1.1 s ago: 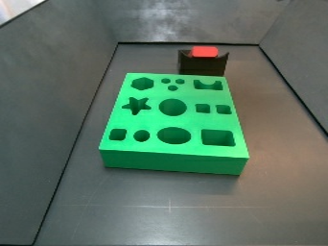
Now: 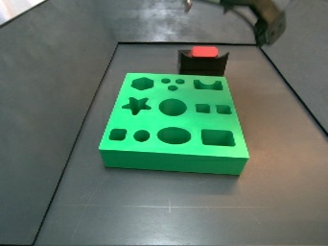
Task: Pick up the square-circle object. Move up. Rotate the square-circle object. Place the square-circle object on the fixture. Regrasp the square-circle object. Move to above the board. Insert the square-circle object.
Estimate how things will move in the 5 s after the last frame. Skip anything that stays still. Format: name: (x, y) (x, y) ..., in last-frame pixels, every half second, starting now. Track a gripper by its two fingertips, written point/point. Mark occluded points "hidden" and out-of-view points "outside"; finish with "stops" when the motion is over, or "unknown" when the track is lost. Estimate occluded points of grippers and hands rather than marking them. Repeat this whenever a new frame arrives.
red square-circle two-pronged block: (203, 56) (203, 56) (203, 56) (205, 46) (209, 19) (209, 3) hidden hidden hidden hidden hidden
gripper: (223, 13)/(189, 12) (218, 38)/(187, 38) (216, 55)/(187, 55) (212, 46)/(198, 46) (217, 23)/(203, 22) outside outside outside outside outside outside

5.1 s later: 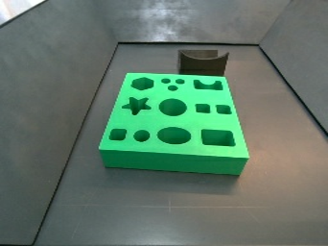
red square-circle two-pronged block: hidden hidden hidden hidden hidden hidden (160, 3) (153, 44) (141, 85) (126, 101) (121, 107)
gripper: outside outside outside outside outside outside outside (172, 42)/(143, 40) (156, 88)/(131, 88) (140, 103)/(115, 102) (135, 106)/(110, 106)

